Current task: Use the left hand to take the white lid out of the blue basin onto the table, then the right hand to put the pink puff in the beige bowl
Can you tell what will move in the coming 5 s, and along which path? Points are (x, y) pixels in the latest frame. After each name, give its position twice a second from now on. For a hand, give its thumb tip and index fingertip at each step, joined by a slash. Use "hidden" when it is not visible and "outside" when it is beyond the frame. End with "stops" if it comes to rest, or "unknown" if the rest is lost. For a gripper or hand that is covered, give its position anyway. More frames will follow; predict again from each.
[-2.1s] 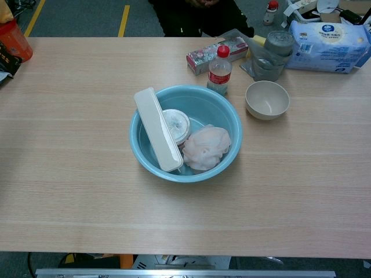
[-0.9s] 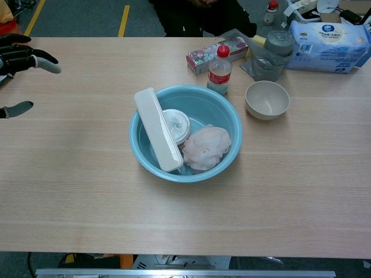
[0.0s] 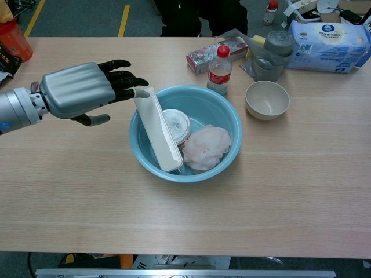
long white lid: (158, 130) (158, 130) (158, 130) (158, 132) (154, 135) (143, 130) (102, 93) (74, 65) (74, 82) (79, 97) (79, 97)
left robot hand: (110, 117)/(148, 96) (125, 116)/(161, 98) (130, 116)/(162, 101) (133, 118)/(161, 104) (132, 118)/(157, 106) (120, 113)/(143, 103) (78, 81)/(99, 67) (49, 60)/(65, 43) (47, 72)/(63, 51) (45, 73)/(64, 41) (34, 70)/(53, 27)

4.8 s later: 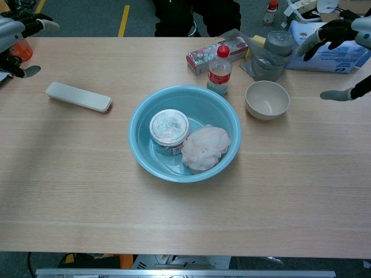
pink bath puff: (205, 148) (205, 148) (205, 148) (205, 149) (205, 148) (208, 120) (280, 77) (298, 69) (286, 80) (271, 93) (271, 93)
left robot hand: (40, 68)/(59, 28) (25, 74)/(43, 25) (9, 80)/(27, 25) (3, 83)/(19, 28) (3, 83)/(20, 28) (5, 81)/(22, 28) (17, 87)/(38, 39) (18, 89)/(39, 42) (15, 90)/(36, 44) (25, 96)/(47, 57) (46, 113)/(67, 89)
right robot hand: (321, 95)/(298, 55) (267, 130)/(238, 96) (229, 151)/(199, 122) (218, 156)/(195, 134) (212, 149)/(205, 137) (216, 116)/(218, 105) (291, 69)/(295, 56) (307, 61)/(311, 49) (300, 67)/(298, 48) (303, 65)/(284, 18) (304, 57)/(286, 11)

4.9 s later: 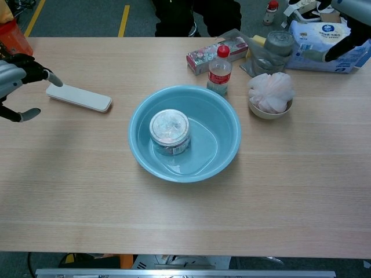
blue plastic basin: (184, 133) (184, 133) (184, 133) (195, 135) (208, 138) (219, 140) stops
clear jar of binder clips: (170, 132) (170, 132) (170, 132) (179, 134) (191, 138) (201, 141) stops
left robot hand: (40, 110)/(61, 85) (68, 125)/(90, 106) (92, 124)/(111, 120) (120, 131)/(139, 129) (115, 118)/(136, 114) (98, 106)/(122, 99) (42, 97)/(71, 87) (30, 100)/(60, 89) (25, 99)/(55, 89) stops
right robot hand: (302, 54)/(285, 12) (314, 67)/(292, 7) (323, 74)/(300, 12) (332, 73)/(314, 10) (319, 84)/(295, 18) (297, 101)/(266, 36) (250, 136)/(209, 88) (227, 147)/(190, 106) (219, 148)/(184, 109) (222, 150)/(185, 113) (228, 149)/(192, 112)

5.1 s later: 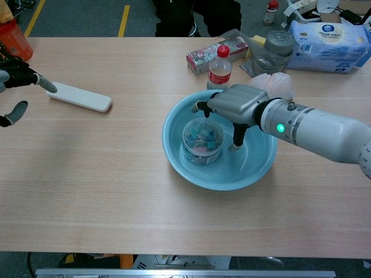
clear jar of binder clips: (203, 141) (203, 141) (204, 150) (205, 152) (204, 153) (204, 153) (202, 152) (200, 148) (219, 118) (301, 87) (329, 120)
left robot hand: (26, 102)/(57, 92) (23, 102)/(53, 92) (22, 103)/(53, 92) (21, 104)/(52, 93) (18, 103)/(50, 92) (15, 103)/(48, 92) (13, 103)/(46, 93) (13, 102)/(45, 93) (14, 97)/(47, 87) (20, 90)/(53, 81) (18, 75)/(52, 63)
right robot hand: (229, 149)/(193, 112) (225, 149)/(190, 112) (235, 158)/(197, 121) (235, 158)/(194, 118) (228, 162)/(185, 124) (223, 164)/(178, 130) (220, 164)/(180, 136) (218, 161)/(182, 132) (235, 136)/(199, 98) (318, 111)/(285, 61) (344, 143)/(314, 97)

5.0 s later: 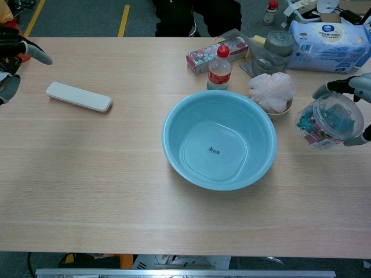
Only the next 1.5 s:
clear jar of binder clips: (329, 120) (315, 132) (306, 139) (304, 140)
left robot hand: (18, 75)/(52, 63) (7, 77)/(30, 57) (0, 78)/(17, 54) outside
right robot hand: (344, 143)/(314, 97) (328, 152)/(299, 106) (323, 151)/(296, 104) (330, 143)/(305, 92)

